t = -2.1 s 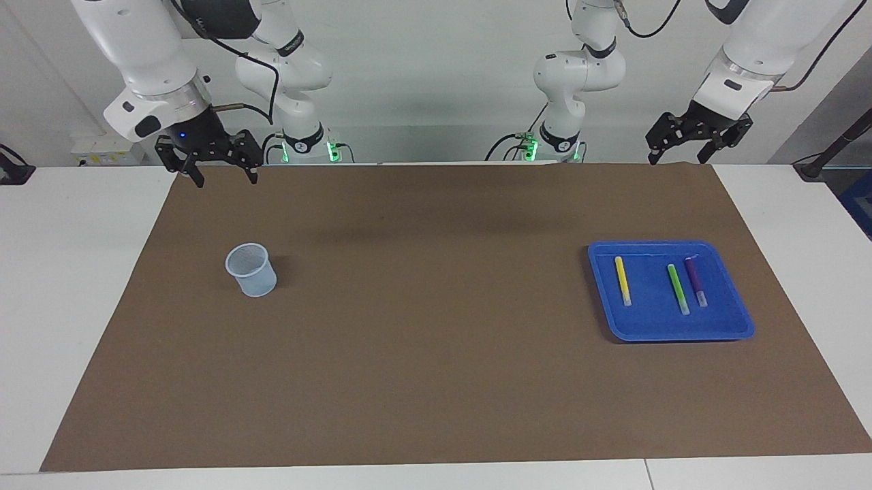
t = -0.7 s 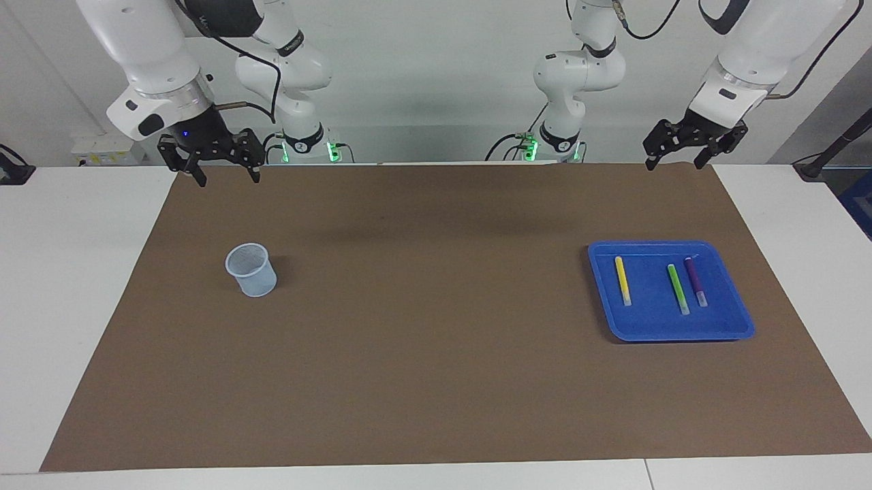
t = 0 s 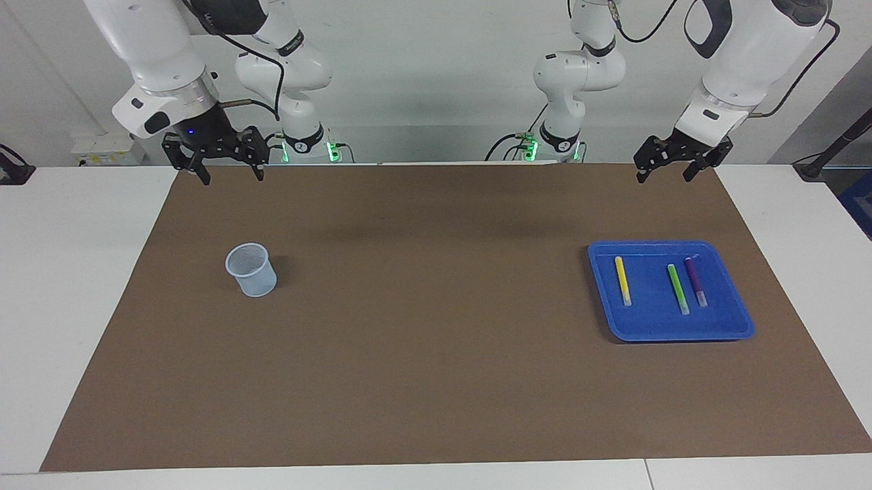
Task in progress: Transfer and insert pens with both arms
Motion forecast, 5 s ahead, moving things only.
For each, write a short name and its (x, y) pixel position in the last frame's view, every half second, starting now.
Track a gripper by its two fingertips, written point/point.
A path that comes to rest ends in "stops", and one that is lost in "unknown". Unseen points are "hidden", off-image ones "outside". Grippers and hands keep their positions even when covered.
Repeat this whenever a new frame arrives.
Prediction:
robot's left gripper: (639, 189)/(681, 188) (638, 209)/(679, 207) (636, 234)/(675, 232) (634, 254)/(672, 253) (626, 270)/(662, 269) (615, 291)/(651, 291) (613, 294)/(648, 293) (611, 291)/(643, 291) (617, 292)/(638, 292) (622, 293)/(629, 293) (626, 290)/(633, 290)
robot's right gripper: (216, 179)/(265, 175) (226, 191)/(273, 186) (233, 193)/(279, 185) (264, 201)/(306, 191) (287, 206)/(325, 201) (293, 207)/(330, 200) (301, 208)/(338, 201) (314, 207)/(349, 198) (316, 206)/(352, 198) (312, 207)/(347, 199) (328, 201)/(361, 195)

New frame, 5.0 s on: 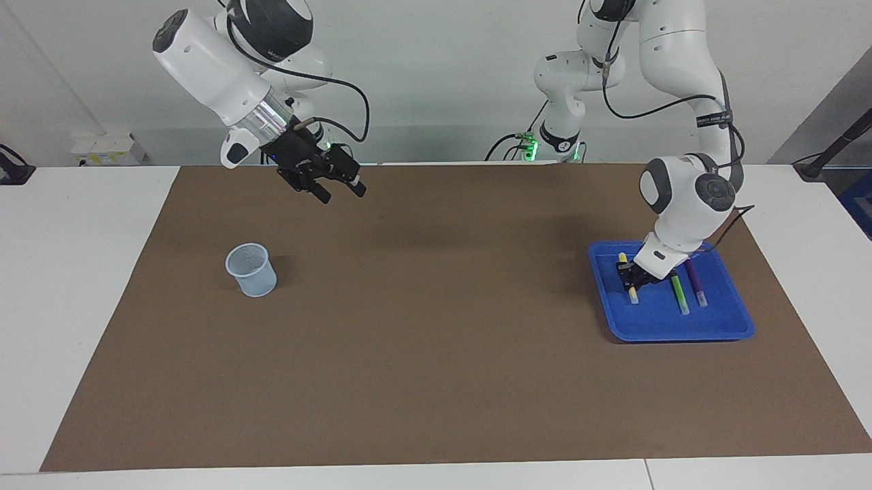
yellow pen: (628, 278) (634, 275) (637, 260) (628, 246) (594, 228) (545, 210) (522, 199) (515, 194) stops
translucent pen cap: (634, 298) (641, 295) (653, 280) (652, 260) (620, 237) (572, 217) (549, 205) (541, 201) stops
robot's left gripper: (627, 290)/(633, 290) (636, 285)/(643, 285) (638, 276)/(644, 273) (639, 258)/(641, 253) (608, 235)/(607, 229) (557, 218)/(556, 213) (531, 206)/(531, 201) (527, 203)/(526, 197) stops
robot's right gripper: (329, 201)/(362, 195) (331, 202)/(362, 195) (336, 204)/(364, 197) (345, 207)/(373, 200) (346, 208)/(374, 200) (374, 200)/(403, 192) (413, 183)/(444, 175) (445, 175)/(476, 167) (466, 191)/(496, 184) (481, 183)/(509, 175) (489, 184)/(506, 180)

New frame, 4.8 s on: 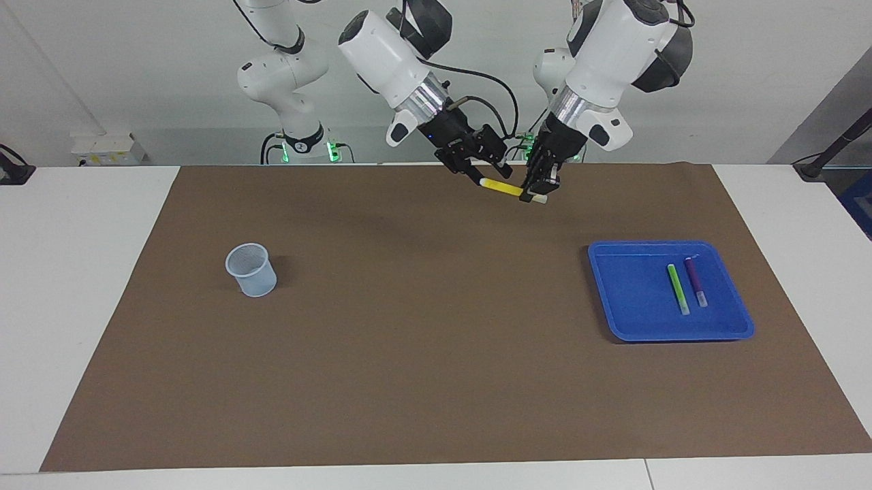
yellow pen: (512, 191) (512, 189) (512, 189) (513, 189) (514, 189) (514, 189) (514, 189) (514, 189) (508, 195) (501, 198) (456, 209)
translucent pen cap: (538, 197) (538, 196) (538, 196) (538, 197) (538, 197) (538, 197) (537, 197) (537, 197) (552, 243) (551, 214) (550, 190)
robot's right gripper: (488, 183)/(508, 178) (489, 184)/(506, 180) (492, 185)/(502, 182) (492, 186)/(501, 184) (494, 184)/(502, 182) (495, 184)/(502, 182) (495, 184)/(502, 182) (494, 185)/(501, 183) (493, 188)/(499, 187) (490, 191)/(496, 189) (452, 203)/(459, 200)

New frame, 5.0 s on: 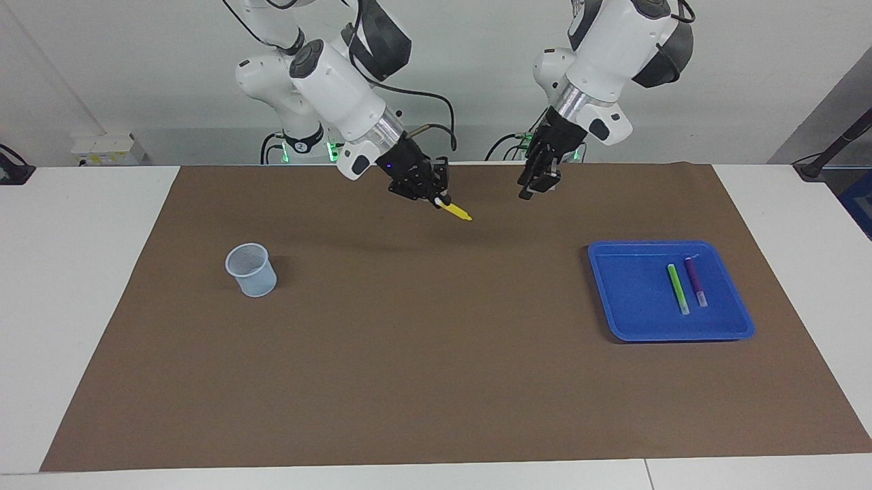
yellow pen: (452, 210) (392, 218) (306, 209) (245, 217) (228, 242) (244, 250) (252, 251) (252, 251) (250, 253) (251, 258) (253, 274)
translucent pen cap: (550, 188) hidden hidden hidden (546, 170) stops
robot's left gripper: (525, 198)/(523, 185) (525, 198)/(523, 185) (525, 196)/(524, 183) (527, 190)/(531, 178) (551, 180)/(561, 173) (577, 176)/(592, 174) (607, 177)/(628, 179) (632, 176)/(662, 180) (641, 185)/(683, 191) (641, 195)/(683, 201) (647, 198)/(689, 203)
robot's right gripper: (447, 204)/(455, 202) (379, 215)/(387, 213) (288, 209)/(297, 205) (220, 223)/(229, 219) (225, 240)/(233, 236) (238, 248)/(247, 244) (249, 252)/(257, 248) (249, 249)/(257, 245) (245, 253)/(253, 249) stops

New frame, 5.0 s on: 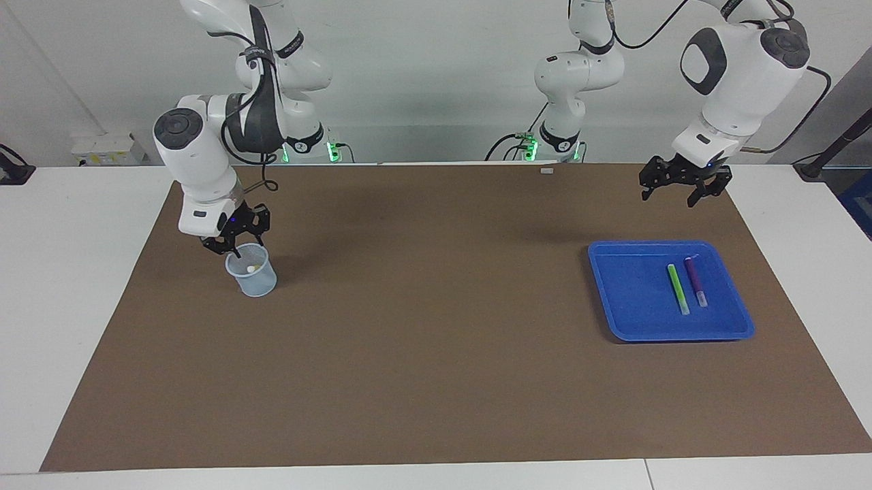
robot's left gripper: (647, 198)/(689, 203) (648, 199)/(690, 203) (649, 199)/(692, 203) (651, 199)/(695, 203) (663, 203)/(705, 205) (668, 223)/(708, 225) (669, 243)/(708, 244) (669, 262)/(709, 264) (671, 280)/(710, 283) (671, 292)/(706, 294) (669, 298)/(701, 300)
robot's right gripper: (241, 255)/(259, 245) (238, 257)/(272, 238) (246, 250)/(286, 233) (305, 238)/(344, 224) (351, 232)/(388, 223) (365, 229)/(398, 224) (388, 222)/(418, 221) (400, 220)/(427, 220) stops

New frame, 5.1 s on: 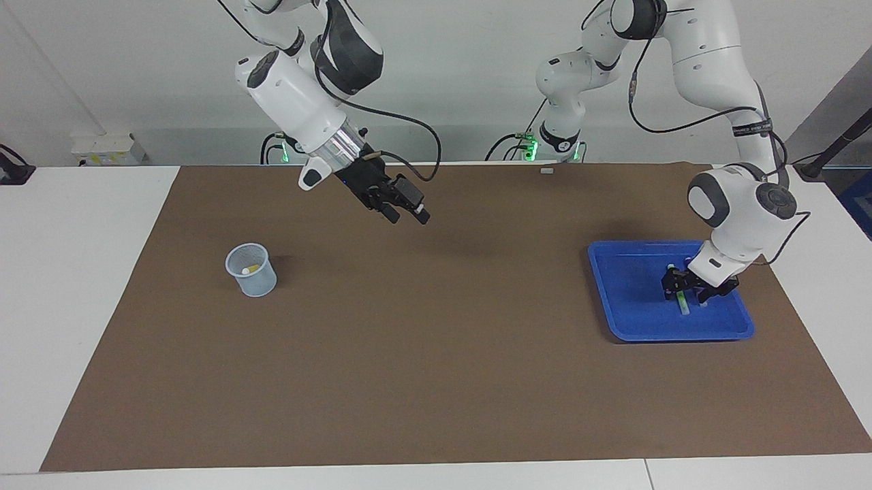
green pen: (679, 289) (679, 289) (679, 288) (681, 286) (683, 277) (683, 260) (677, 250) (665, 237) (637, 212) (609, 192) (580, 184)
robot's left gripper: (670, 299)/(701, 301) (674, 301)/(694, 303) (680, 303)/(687, 304) (681, 303)/(688, 303) (683, 293)/(690, 293) (685, 274)/(691, 274) (676, 257)/(681, 255) (670, 246)/(672, 242) (651, 221)/(651, 217) (631, 204)/(629, 199) (594, 194)/(592, 189)
robot's right gripper: (399, 221)/(427, 221) (399, 221)/(427, 221) (399, 221)/(427, 221) (399, 221)/(427, 221) (399, 221)/(427, 221) (399, 221)/(427, 221) (399, 221)/(427, 221) (399, 221)/(427, 221) (411, 219)/(433, 220) (445, 213)/(464, 215) (484, 183)/(511, 178)

